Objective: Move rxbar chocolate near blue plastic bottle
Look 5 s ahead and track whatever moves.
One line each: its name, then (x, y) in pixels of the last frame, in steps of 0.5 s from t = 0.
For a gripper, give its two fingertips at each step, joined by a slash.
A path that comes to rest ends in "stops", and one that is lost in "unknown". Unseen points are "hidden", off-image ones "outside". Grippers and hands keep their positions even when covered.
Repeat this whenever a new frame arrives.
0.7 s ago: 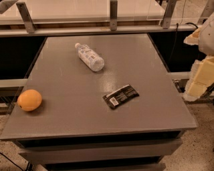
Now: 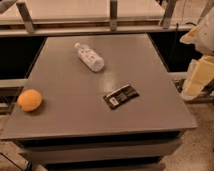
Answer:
black rxbar chocolate bar: (121, 97) (121, 97) (121, 97) (121, 97) (121, 97) (121, 97) (121, 97) (122, 97) (122, 97) (125, 96) (124, 86)
robot gripper with yellow fingers: (180, 40)/(184, 98) (164, 47)/(174, 100) (147, 54)/(164, 101) (131, 60)/(153, 105) (120, 66)/(143, 109) (115, 79)/(133, 110) (115, 85)/(128, 108) (117, 88)/(125, 103) (118, 90)/(124, 103) (120, 87)/(126, 101) (120, 78)/(125, 91)

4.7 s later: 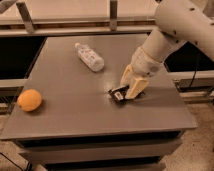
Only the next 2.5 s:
black rxbar chocolate bar: (126, 93) (123, 83) (121, 73) (118, 67) (115, 69) (112, 71)
robot gripper with yellow fingers: (121, 85)/(127, 98) (119, 75)/(124, 88) (117, 65)/(121, 77) (115, 58)/(119, 71) (112, 54)/(118, 73) (110, 50)/(116, 75)

